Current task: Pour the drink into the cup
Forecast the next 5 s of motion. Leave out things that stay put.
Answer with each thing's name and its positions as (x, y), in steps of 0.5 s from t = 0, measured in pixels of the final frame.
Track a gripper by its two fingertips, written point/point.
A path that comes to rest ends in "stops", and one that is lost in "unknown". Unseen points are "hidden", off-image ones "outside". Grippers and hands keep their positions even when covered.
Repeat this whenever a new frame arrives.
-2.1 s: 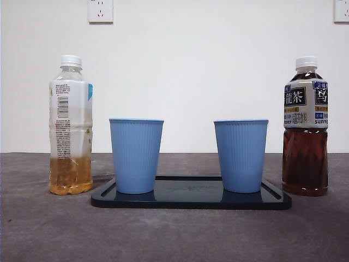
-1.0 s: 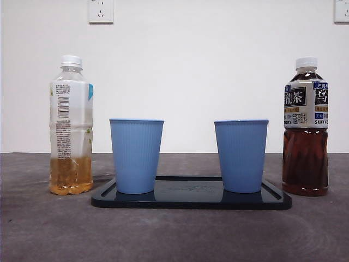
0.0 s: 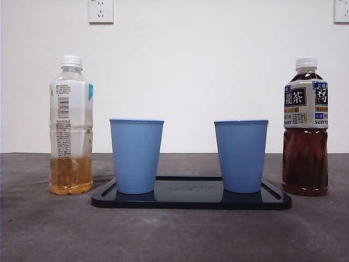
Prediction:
dark oolong tea bottle: (305, 129) (305, 129) (305, 129) (306, 129) (311, 120) (329, 80) (336, 61) (331, 70) (322, 79) (318, 83) (317, 83)
right gripper: outside (315, 96)/(348, 112) (292, 117)/(333, 129) (283, 125)/(315, 131) (291, 118)/(312, 122) (313, 84)/(332, 90) (331, 76)/(345, 79) (332, 87)/(345, 87) (325, 96)/(338, 95) (320, 100)/(334, 97) (319, 100)/(333, 99)

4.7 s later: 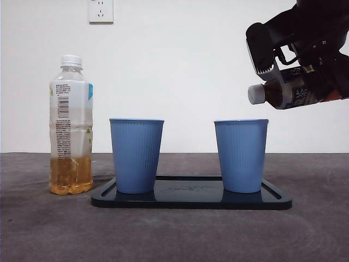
dark oolong tea bottle: (318, 83) (316, 84) (314, 76) (312, 68) (307, 91) (299, 118) (297, 126) (299, 129) (303, 129) stops
left gripper: outside outside outside outside outside outside outside outside (26, 60)/(0, 76) (49, 90)/(13, 104) (83, 133)/(36, 143)
right gripper: (321, 100)/(334, 98) (317, 100)/(332, 99) (309, 88)/(324, 90) (296, 71)/(313, 74) (287, 90)/(307, 91) (280, 115)/(300, 118) (278, 122)/(299, 125) (277, 120)/(308, 124) (295, 109)/(335, 117) (317, 77)/(348, 90) (329, 34)/(348, 52)

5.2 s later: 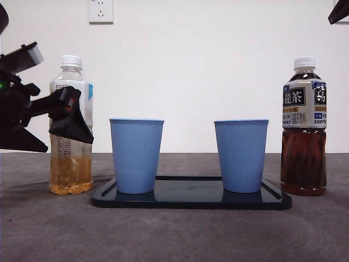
white-labelled bottle of amber drink: (71, 127) (70, 127) (57, 122) (38, 70) (37, 69) (38, 73) (41, 69) (45, 68) (48, 71) (50, 74) (54, 73)
left gripper: (92, 141)/(47, 150) (88, 141)/(63, 146) (70, 138)/(47, 140) (34, 85)/(14, 86) (21, 86)/(6, 85) (19, 88)/(5, 86) (22, 83)/(7, 83) (28, 82)/(11, 81) (31, 85)/(14, 83) (32, 88)/(15, 85) (40, 87)/(22, 85)
right gripper: (329, 21)/(348, 41) (330, 23)/(348, 43) (329, 23)/(348, 43) (340, 40)/(348, 56) (333, 33)/(348, 51) (329, 31)/(348, 49) (326, 28)/(348, 46) (323, 25)/(348, 44) stops

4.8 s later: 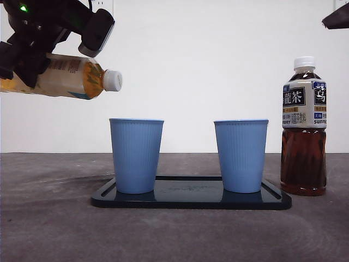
white-labelled bottle of amber drink: (50, 74) (62, 69) (59, 31) (60, 65) (66, 98) (75, 125) (71, 127) stops
left gripper: (32, 88)/(15, 85) (53, 84)/(34, 84) (72, 45)/(46, 45) (75, 81)/(50, 83) (81, 114)/(57, 117) (88, 140)/(64, 142) (89, 144)/(57, 146) (84, 162)/(33, 162) (52, 128)/(0, 133) (15, 37)/(0, 52) (3, 11)/(0, 29)
right gripper: (323, 24)/(348, 43) (323, 25)/(348, 43) (324, 28)/(348, 46) (325, 29)/(348, 48) (326, 31)/(348, 50) (328, 34)/(348, 52) (329, 34)/(348, 53) (330, 37)/(348, 56) (336, 45)/(348, 63) (340, 43)/(348, 61) (342, 43)/(348, 61)

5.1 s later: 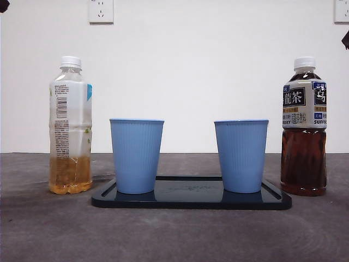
right gripper: (342, 43)/(348, 61) (342, 43)/(348, 61) (342, 43)/(348, 61) (342, 43)/(348, 61) (342, 43)/(348, 61) (345, 21)/(348, 40) outside outside outside outside outside

